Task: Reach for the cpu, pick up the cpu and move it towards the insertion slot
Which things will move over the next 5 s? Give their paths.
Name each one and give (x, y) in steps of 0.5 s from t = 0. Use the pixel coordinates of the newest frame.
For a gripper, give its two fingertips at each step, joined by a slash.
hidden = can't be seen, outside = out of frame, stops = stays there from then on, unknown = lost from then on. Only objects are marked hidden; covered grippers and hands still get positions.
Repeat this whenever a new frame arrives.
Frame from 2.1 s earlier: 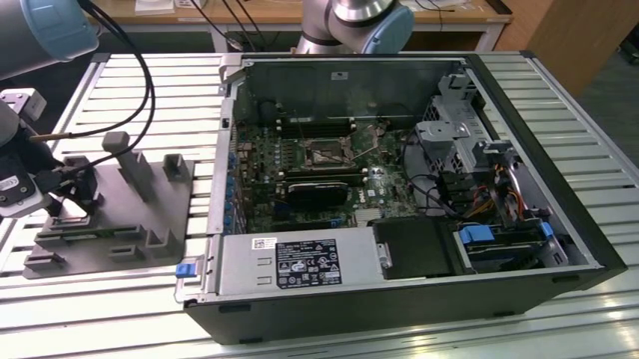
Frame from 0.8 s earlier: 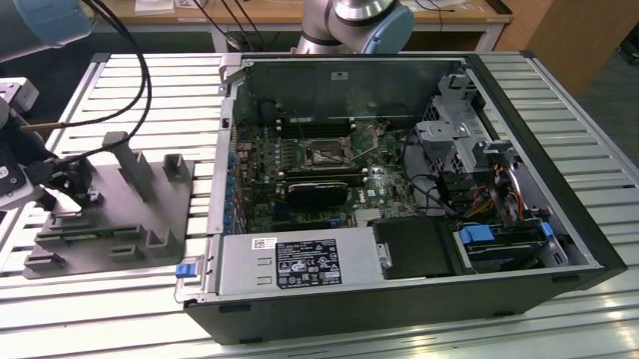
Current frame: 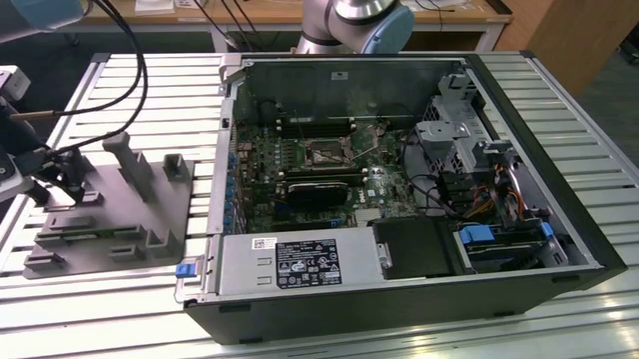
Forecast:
square silver CPU: (61, 198) (53, 190) (44, 181) (32, 172) (20, 161) (8, 150) (2, 135) (0, 123) hidden hidden hidden
robot gripper: (43, 199)/(79, 196) (34, 191)/(71, 188) (25, 182)/(63, 179) (13, 172)/(54, 169) (5, 161)/(42, 158) (1, 149)/(30, 146) (0, 135)/(19, 132) (0, 123)/(12, 120) outside outside outside

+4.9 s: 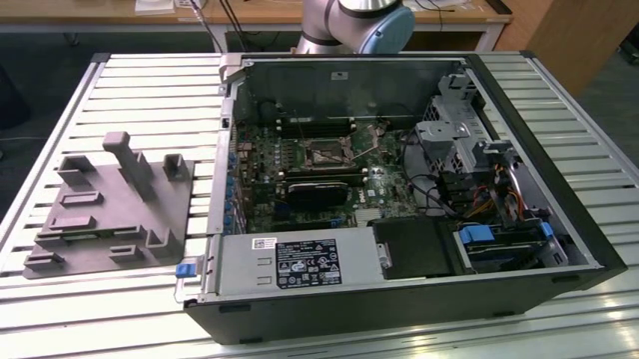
square silver CPU: hidden hidden hidden hidden (7, 92) (26, 91) (47, 90) (69, 90) (91, 89) (112, 89) (134, 89)
robot gripper: outside outside outside outside (2, 92)/(32, 87) (5, 91)/(51, 87) (24, 91)/(72, 87) (46, 91)/(94, 87) (68, 91)/(116, 88) (90, 91)/(137, 88) (111, 90)/(158, 88)

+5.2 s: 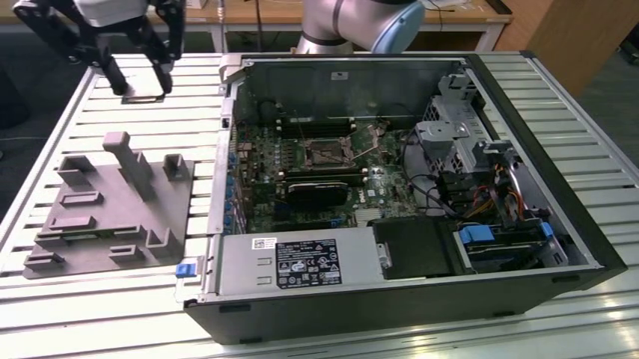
square silver CPU: (143, 89) (167, 91) (189, 92) (209, 92) (228, 92) (248, 92) (267, 92) (286, 92) (302, 91) (317, 90) (332, 89)
robot gripper: (120, 90)/(167, 88) (145, 92)/(191, 90) (168, 93)/(213, 91) (187, 94)/(231, 91) (207, 95)/(249, 92) (227, 95)/(269, 92) (246, 95)/(288, 92) (265, 95)/(308, 92) (282, 95)/(324, 92) (297, 93)/(338, 91) (312, 91)/(352, 90)

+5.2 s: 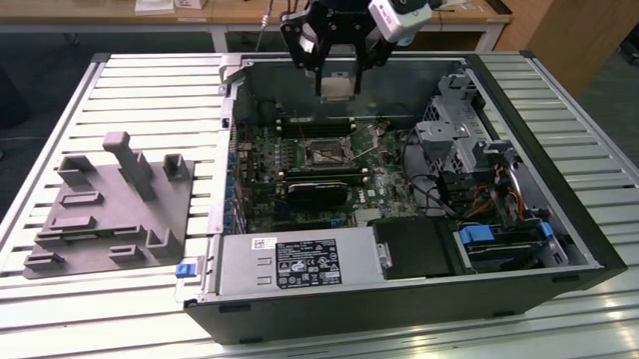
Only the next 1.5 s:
robot gripper: (318, 91)/(357, 90) (324, 87)/(362, 86) (328, 85)/(365, 84) (330, 85)/(366, 83)

